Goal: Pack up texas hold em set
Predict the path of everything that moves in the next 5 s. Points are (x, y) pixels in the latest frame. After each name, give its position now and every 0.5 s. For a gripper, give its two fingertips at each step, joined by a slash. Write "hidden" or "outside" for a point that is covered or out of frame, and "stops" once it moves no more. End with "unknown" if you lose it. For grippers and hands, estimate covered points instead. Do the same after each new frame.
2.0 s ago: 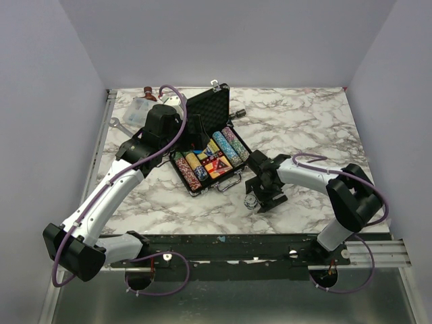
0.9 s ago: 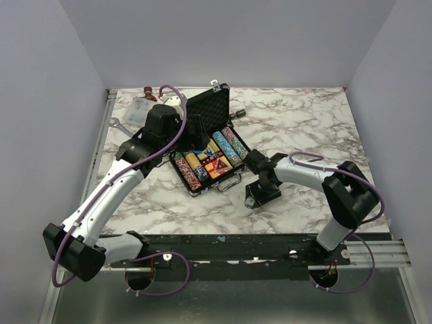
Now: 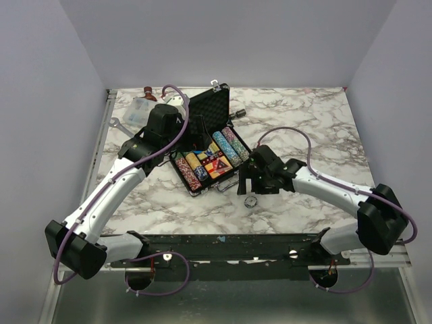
robot's right gripper: (239, 193)/(261, 192) (240, 202)/(258, 192) (239, 210)/(256, 199) (241, 209)/(255, 200) (245, 206)/(251, 202) (241, 208)/(252, 201) (235, 201)/(255, 194) (237, 197)/(259, 205) (239, 198)/(257, 208) (240, 200)/(255, 209) (241, 201)/(252, 208)

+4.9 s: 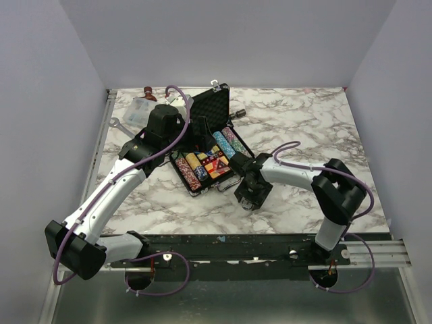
white poker chip: (247, 204) (246, 203) (246, 203) (246, 202) (245, 196) (243, 182) (240, 169) (240, 169) (240, 169) (240, 169) hidden
robot's left gripper: (194, 140)/(216, 141) (194, 140)/(216, 142) (195, 140)/(216, 142) (195, 140)/(217, 142) (198, 142)/(219, 144) (210, 173)/(222, 171) (228, 176)/(234, 173) (235, 171)/(240, 169) (237, 169)/(241, 167) (238, 168)/(238, 168) (222, 168)/(222, 169)
robot's right gripper: (241, 201)/(253, 209) (242, 202)/(250, 208) (242, 202)/(250, 208) (243, 201)/(251, 206) (242, 198)/(250, 203) (241, 178)/(249, 184) (236, 166)/(244, 173) (235, 167)/(242, 174) (234, 166)/(241, 174) (232, 165)/(241, 174) (263, 159)/(282, 173)

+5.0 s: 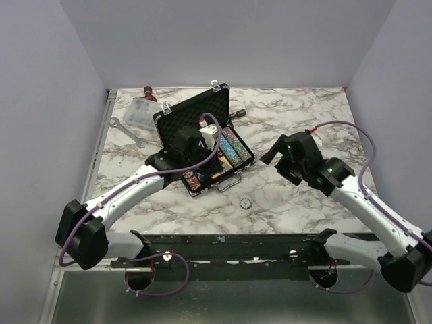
white poker chip: (246, 203) (246, 203) (246, 203) (246, 203) (246, 203) (246, 203) (246, 203) (245, 201) (245, 199) (247, 191) (245, 183)
robot's left gripper: (222, 168)/(223, 169) (205, 176)/(205, 176) (201, 178)/(203, 179) (197, 172)/(203, 177) (191, 148)/(204, 156) (184, 144)/(199, 151) (183, 144)/(199, 152) (183, 144)/(199, 151) (189, 146)/(204, 153) (199, 172)/(211, 173) (224, 183)/(232, 184)
robot's right gripper: (262, 159)/(281, 172) (272, 170)/(291, 182) (266, 176)/(285, 187) (257, 182)/(277, 192) (247, 192)/(266, 205) (240, 198)/(255, 210) (239, 199)/(250, 209) (241, 202)/(247, 208) (242, 199)/(249, 205) (243, 191)/(250, 198) (241, 182)/(247, 189)

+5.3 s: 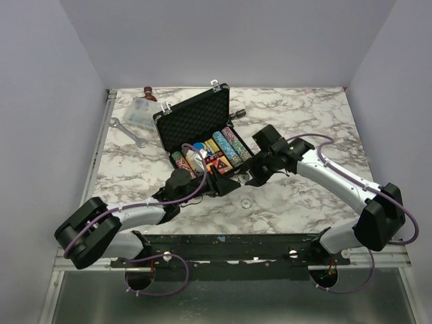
white poker chip: (244, 178) (246, 176) (241, 173) hidden hidden hidden (205, 180) stops
robot's left gripper: (232, 183)/(240, 183) (243, 174)/(246, 174) (238, 173)/(238, 173) (210, 165)/(210, 165) (205, 182)/(205, 182) (199, 176)/(205, 181) (193, 153)/(204, 159) (185, 146)/(199, 153) (183, 145)/(199, 152) (183, 145)/(198, 153) (190, 148)/(205, 156)
robot's right gripper: (239, 175)/(245, 183) (239, 172)/(244, 180) (240, 166)/(255, 186) (262, 172)/(280, 189) (267, 179)/(284, 196) (260, 182)/(278, 198) (249, 191)/(264, 207) (239, 193)/(252, 206) (243, 200)/(252, 209) stops

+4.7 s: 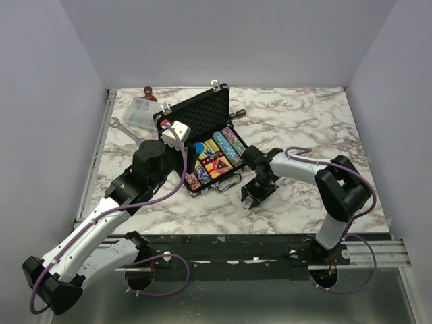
white poker chip: (247, 203) (250, 202) (250, 194) (250, 190) (252, 189) (249, 187) hidden hidden hidden (206, 181) (206, 181)
robot's left gripper: (184, 145)/(199, 152) (196, 151)/(210, 158) (223, 184)/(231, 188) (234, 187)/(242, 189) (247, 185)/(250, 186) (248, 187)/(248, 187) (227, 173)/(227, 173) (204, 179)/(204, 179) (202, 177)/(204, 180) (193, 157)/(202, 164) (141, 111)/(158, 103)
robot's right gripper: (244, 202)/(250, 208) (247, 200)/(253, 207) (247, 191)/(252, 198) (248, 186)/(252, 194) (248, 185)/(253, 193) (246, 179)/(258, 199) (255, 178)/(268, 198) (263, 179)/(275, 201) (262, 183)/(275, 204) (260, 187)/(273, 207) (255, 185)/(270, 203)

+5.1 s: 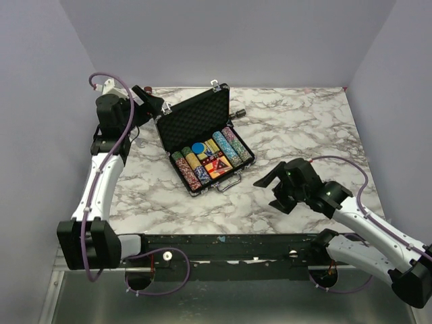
black poker case: (205, 140) (205, 140) (206, 142) (206, 143) (209, 149) (211, 157) stops
robot's left gripper: (147, 108)/(162, 99) (161, 108)/(173, 103) (165, 111)/(177, 106) (170, 113)/(181, 108) (172, 118)/(183, 112) (178, 121)/(188, 115) (212, 145)/(218, 139) (220, 159)/(221, 157) (219, 162)/(219, 162) stops
robot's right gripper: (256, 184)/(270, 202) (255, 185)/(269, 203) (244, 178)/(258, 195) (218, 155)/(231, 167) (209, 140)/(222, 152) (237, 162)/(256, 173) (239, 170)/(259, 178) (243, 159)/(251, 163) (245, 159)/(248, 161) (249, 162)/(250, 163) (250, 167)/(251, 167)

